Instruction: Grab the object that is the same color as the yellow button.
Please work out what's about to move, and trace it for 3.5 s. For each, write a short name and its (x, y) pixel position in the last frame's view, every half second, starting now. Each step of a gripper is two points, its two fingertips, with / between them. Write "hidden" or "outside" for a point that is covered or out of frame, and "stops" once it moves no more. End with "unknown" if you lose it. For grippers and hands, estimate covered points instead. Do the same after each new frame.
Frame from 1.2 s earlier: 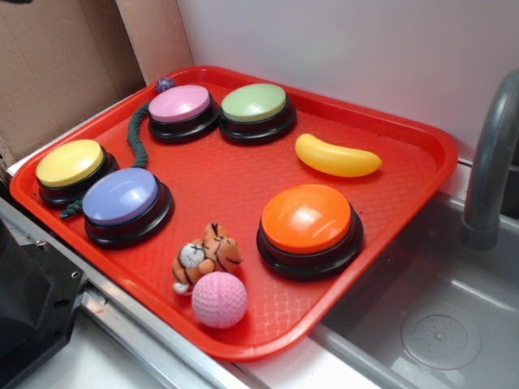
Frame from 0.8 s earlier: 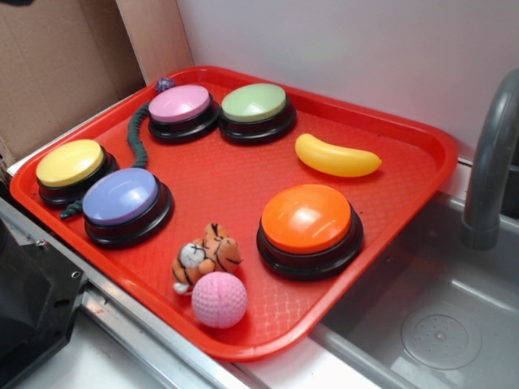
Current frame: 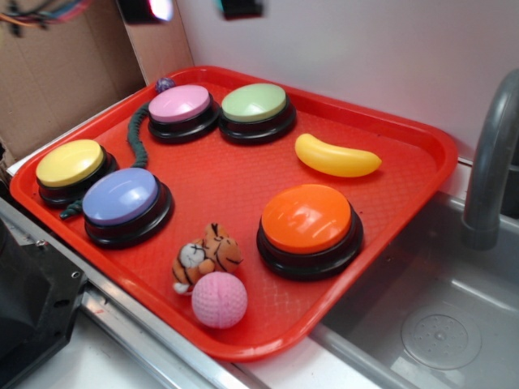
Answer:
yellow toy banana: (337, 158) (337, 158) (337, 158) (337, 158) (339, 158) (331, 152) (295, 119) (232, 54)
robot's right gripper: (167, 35)/(242, 29) (266, 100)/(336, 89) (293, 155)/(356, 141) (297, 167)/(354, 147) (302, 177)/(348, 156) (306, 174)/(341, 160) (280, 125)/(320, 118) (222, 51)/(264, 48)

